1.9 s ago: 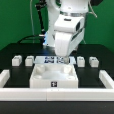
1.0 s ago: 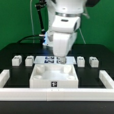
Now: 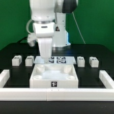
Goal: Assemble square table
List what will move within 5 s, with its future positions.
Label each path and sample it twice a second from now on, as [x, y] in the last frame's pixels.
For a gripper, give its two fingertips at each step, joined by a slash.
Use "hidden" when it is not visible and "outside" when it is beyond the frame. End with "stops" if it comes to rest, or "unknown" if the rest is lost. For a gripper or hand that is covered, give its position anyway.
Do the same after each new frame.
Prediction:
white square tabletop: [54, 76] [54, 76] [54, 76] [57, 77] [67, 79] [77, 80] [83, 81] stops
gripper: [44, 61]/[43, 55] [54, 72]/[54, 64] [53, 70]/[53, 66] [53, 68]/[53, 67] [53, 68]/[53, 68] [73, 73]/[73, 72] [78, 74]/[78, 73] [78, 76]/[77, 71] [78, 77]/[77, 70] [79, 71]/[80, 64] [89, 60]/[98, 55]

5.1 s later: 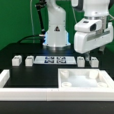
white table leg: [94, 62] [94, 62] [94, 62] [94, 62] [94, 62] [94, 62] [96, 62] [97, 60] [95, 54] [94, 46] [93, 44]
gripper: [90, 60]/[100, 55] [91, 59]/[105, 56] [92, 59]/[106, 57] [91, 60]/[105, 58] [91, 60]/[105, 58] [90, 61]/[103, 59] [92, 60]/[101, 60] [94, 60]/[99, 60] [90, 48]/[96, 47] [90, 47]/[97, 46] [88, 46]/[95, 44]

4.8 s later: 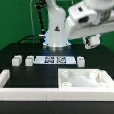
white table leg: [93, 43] [94, 45] [97, 46] [97, 52] [102, 65] [105, 71] [104, 73] [103, 75] stops
gripper: [88, 43]/[95, 42] [88, 47]/[95, 46] [94, 46]/[102, 45] [92, 48]/[100, 48] [97, 66]/[105, 65] [99, 72]/[107, 71] [98, 74]/[106, 73] [98, 77]/[105, 76] [95, 77]/[108, 75] [92, 78]/[110, 75] [91, 69]/[110, 66]

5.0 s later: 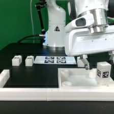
gripper: [91, 69]/[110, 66] [96, 72]/outside [98, 74]/outside [100, 73]/[108, 71] [99, 73]/[108, 73] [101, 73]/[108, 75] [97, 73]/[113, 76] [95, 73]/outside [94, 73]/[112, 68] [100, 71]/[108, 70] [97, 71]/[107, 72]

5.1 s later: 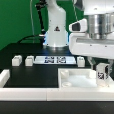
gripper: [97, 70]/[106, 72] [97, 70]/[104, 72] [95, 69]/outside [95, 72]/outside [100, 72]/[110, 71] [99, 71]/[109, 72] [99, 70]/[104, 73] [95, 71]/[113, 74] [94, 73]/outside [97, 74]/[110, 73] [99, 73]/[108, 74]

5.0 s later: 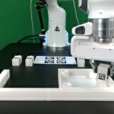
gripper: [99, 73]/[108, 74] [101, 72]/[107, 75] [103, 72]/[105, 76] [104, 72]/[103, 75] [104, 70]/[104, 77] [107, 55]/[108, 61] [106, 54]/[109, 59] [98, 51]/[106, 55] [93, 54]/[108, 56] [88, 59]/[104, 60] [80, 61]/[96, 61]

